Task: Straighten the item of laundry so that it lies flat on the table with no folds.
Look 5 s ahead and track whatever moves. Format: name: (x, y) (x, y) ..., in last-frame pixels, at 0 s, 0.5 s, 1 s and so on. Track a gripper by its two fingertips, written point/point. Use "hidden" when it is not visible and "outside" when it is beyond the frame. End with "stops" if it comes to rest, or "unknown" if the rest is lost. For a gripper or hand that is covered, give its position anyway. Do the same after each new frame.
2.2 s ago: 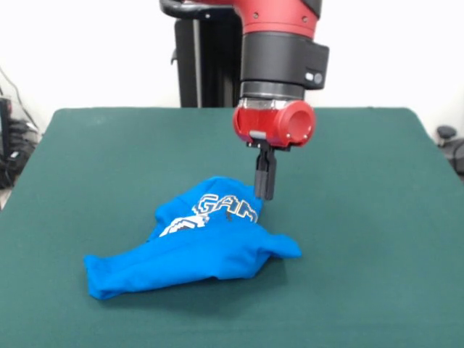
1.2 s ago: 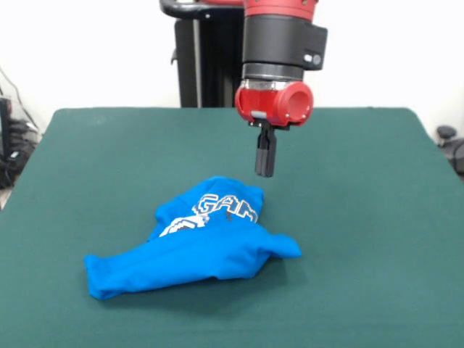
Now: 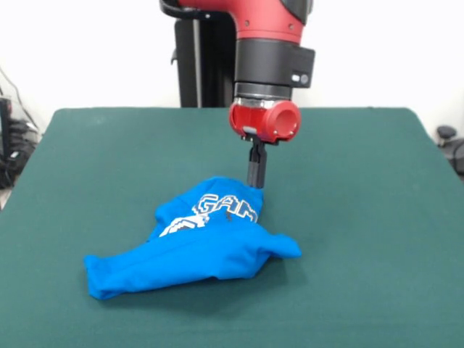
gripper: (254, 185)/(254, 185) (250, 195)/(250, 195) (250, 201)/(250, 201) (250, 204)/(250, 204) (249, 206)/(249, 206) (241, 205)/(241, 205) (239, 205)/(239, 205) (244, 206)/(244, 206) (251, 202)/(251, 202) (251, 203)/(251, 203) (250, 207)/(250, 207)

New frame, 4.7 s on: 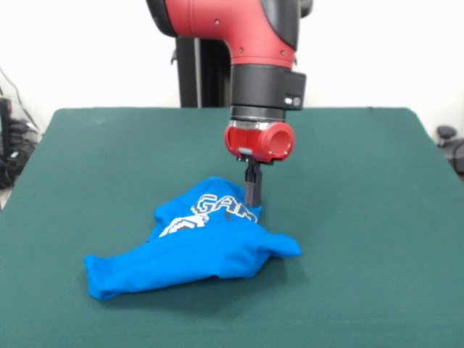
gripper: (250, 205)/(250, 205) (248, 210)/(248, 210) (238, 213)/(238, 213) (231, 215)/(231, 215) (231, 217)/(231, 217) (250, 221)/(250, 221) (264, 224)/(264, 224) (264, 224)/(264, 224) (271, 220)/(271, 220) (268, 211)/(268, 211) (257, 212)/(257, 212)

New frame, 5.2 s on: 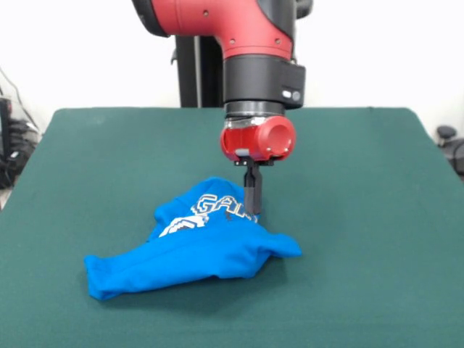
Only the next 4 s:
gripper: (250, 213)/(250, 213) (232, 213)/(232, 213) (232, 212)/(232, 212) (224, 210)/(224, 210) (208, 209)/(208, 209) (210, 208)/(210, 208) (217, 214)/(217, 214) (222, 216)/(222, 216) (223, 215)/(223, 215)

